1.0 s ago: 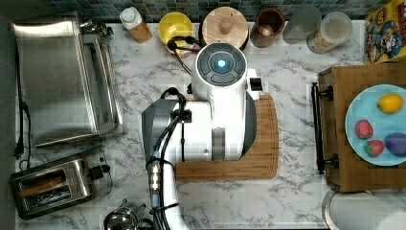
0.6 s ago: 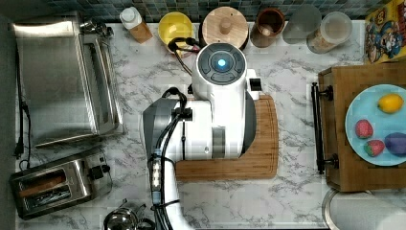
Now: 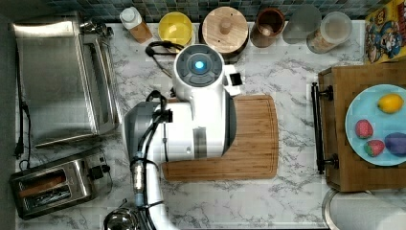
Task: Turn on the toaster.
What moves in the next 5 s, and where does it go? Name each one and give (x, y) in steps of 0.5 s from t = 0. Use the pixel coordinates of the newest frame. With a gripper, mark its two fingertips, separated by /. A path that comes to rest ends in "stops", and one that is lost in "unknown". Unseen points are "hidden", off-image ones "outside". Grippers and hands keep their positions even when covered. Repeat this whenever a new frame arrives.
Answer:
gripper: (197, 107)/(193, 104) (164, 112)/(159, 110) (127, 132)/(120, 132) (114, 148)/(107, 148) (109, 158)/(102, 159) (99, 166)/(92, 168) (97, 171)/(91, 173) (98, 172)/(92, 174) (105, 171)/(100, 172) (106, 169)/(100, 170) (107, 166)/(101, 167)

